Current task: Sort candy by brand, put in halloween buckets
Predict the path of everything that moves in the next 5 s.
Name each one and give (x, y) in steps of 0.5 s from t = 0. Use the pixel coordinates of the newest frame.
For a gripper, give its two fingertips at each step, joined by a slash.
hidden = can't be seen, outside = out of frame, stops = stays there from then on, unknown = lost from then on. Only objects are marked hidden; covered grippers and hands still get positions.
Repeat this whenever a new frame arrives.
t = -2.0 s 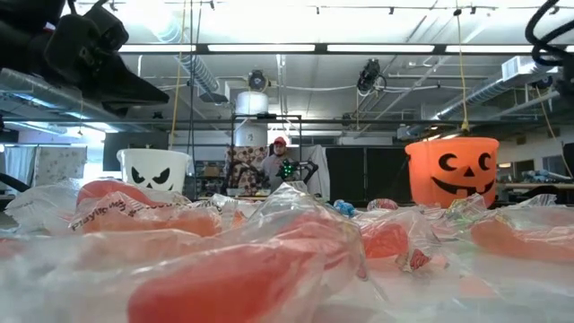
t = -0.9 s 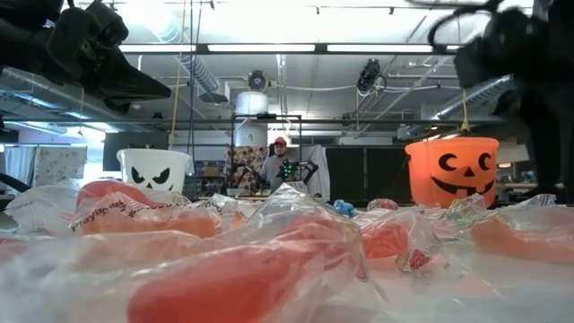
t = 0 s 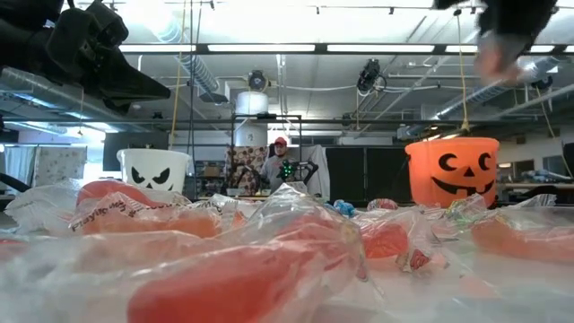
robot's left gripper: (170, 93)/(169, 93) (170, 94)/(170, 93) (170, 93)/(170, 93) (169, 93)/(169, 92) (156, 116)/(155, 115) (156, 115)/(156, 114) (155, 117)/(155, 116) (150, 111)/(149, 110) (140, 134)/(139, 133) (147, 126)/(146, 125) (149, 121)/(149, 120)
robot's right gripper: (502, 70)/(502, 71) outside outside (422, 41)/(421, 68) (255, 139)/(260, 155) (249, 225)/(253, 227) (323, 81)/(323, 81) (540, 29)/(540, 29) outside outside (404, 38)/(407, 58)

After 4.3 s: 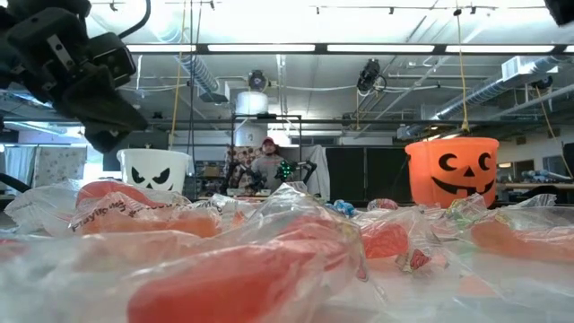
orange candy in clear wrapper: hidden hidden hidden hidden hidden (212, 122) (393, 40) (561, 33) hidden hidden hidden
robot's left gripper: (145, 126)/(145, 124) (149, 127)/(148, 126) (133, 122)/(132, 122) (108, 129)/(108, 129) (136, 82)/(136, 82) (135, 56)/(135, 56) (146, 61)/(145, 61) (146, 41)/(145, 41) (139, 32)/(139, 31) (125, 35)/(124, 34) (131, 64)/(131, 63)
robot's right gripper: outside (474, 31)/(477, 51) (296, 77)/(300, 95) (176, 156)/(185, 164) (156, 214)/(164, 219) (221, 117)/(222, 118) (416, 28)/(416, 28) outside outside outside outside/(384, 23)

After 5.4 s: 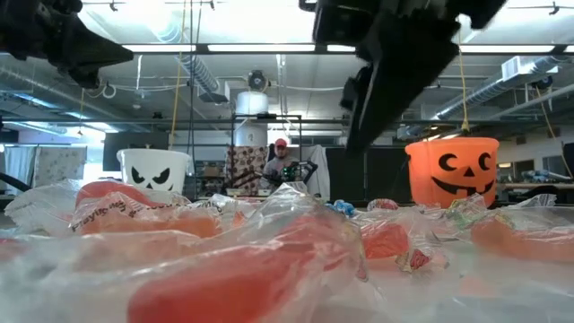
green candy in clear wrapper: (484, 214) (484, 214) (484, 214) (484, 214) (484, 214) (484, 214) (484, 214) (484, 214) (506, 215) (527, 57) hidden
robot's right gripper: (369, 131)/(355, 150) (290, 188)/(285, 191) (287, 225)/(284, 228) (357, 59)/(357, 59) outside outside (503, 21)/(507, 47) (442, 112)/(444, 134) (486, 241)/(483, 245) (495, 84)/(495, 86) outside

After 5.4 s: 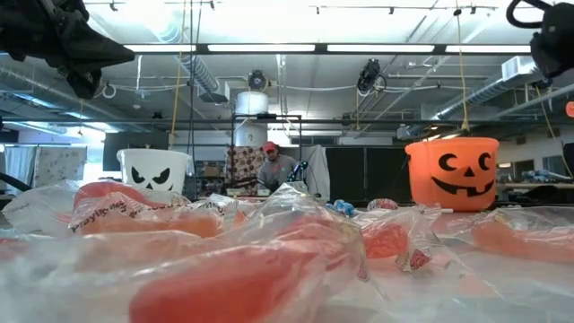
orange candy in clear wrapper: (405, 223) (405, 223) (406, 223) (409, 226) (467, 120) hidden hidden hidden hidden hidden hidden
green candy in clear wrapper: hidden hidden hidden hidden hidden hidden hidden hidden hidden (190, 82) (281, 30)
robot's left gripper: (134, 57)/(134, 56) (131, 72)/(130, 72) (121, 67)/(120, 67) (125, 71)/(125, 70) (132, 56)/(132, 55) (149, 61)/(149, 60) (140, 97)/(136, 88) (105, 159)/(91, 147) (53, 231)/(42, 229) (189, 79)/(189, 79) (302, 17)/(302, 17)
robot's right gripper: outside (535, 59)/(540, 80) (398, 108)/(395, 137) (384, 240)/(381, 245) (450, 101)/(449, 102) outside outside (553, 47)/(559, 65) (533, 39)/(540, 57) outside/(445, 9) outside/(334, 31)

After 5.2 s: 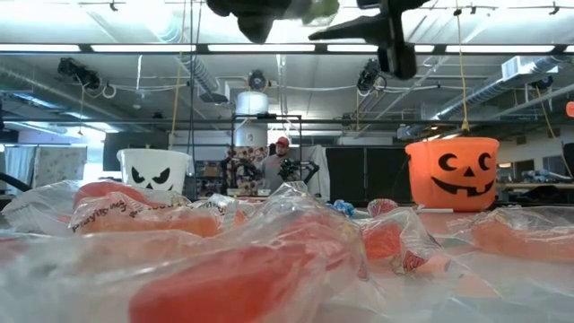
green candy in clear wrapper: (317, 10) (322, 13) (451, 50) hidden hidden hidden hidden hidden hidden hidden hidden
robot's left gripper: (312, 9)/(312, 9) (309, 21)/(309, 19) (235, 98)/(230, 83) (139, 134)/(129, 119) (60, 171)/(33, 156) outside outside (23, 158)/(19, 157) outside outside outside
robot's right gripper: (302, 7)/(312, 39) (319, 15)/(319, 17) (440, 44)/(440, 44) outside outside (551, 31)/(562, 45) (534, 31)/(545, 44) outside outside outside outside

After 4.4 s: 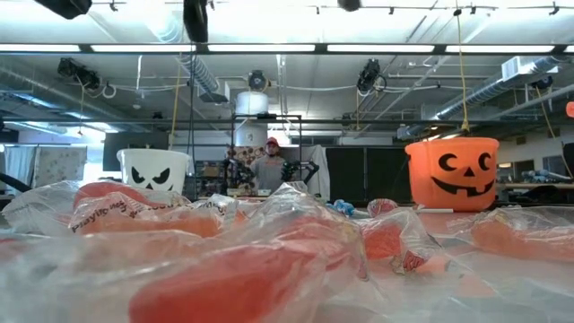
teal wrapped candy: hidden hidden hidden hidden hidden hidden hidden hidden (7, 153) (95, 21) hidden
robot's left gripper: outside outside outside (137, 73)/(119, 55) (64, 124)/(31, 105) outside outside outside outside outside outside
robot's right gripper: outside outside (284, 9)/(284, 10) outside outside outside (523, 33)/(538, 49) (515, 35)/(530, 51) outside/(456, 3) outside outside

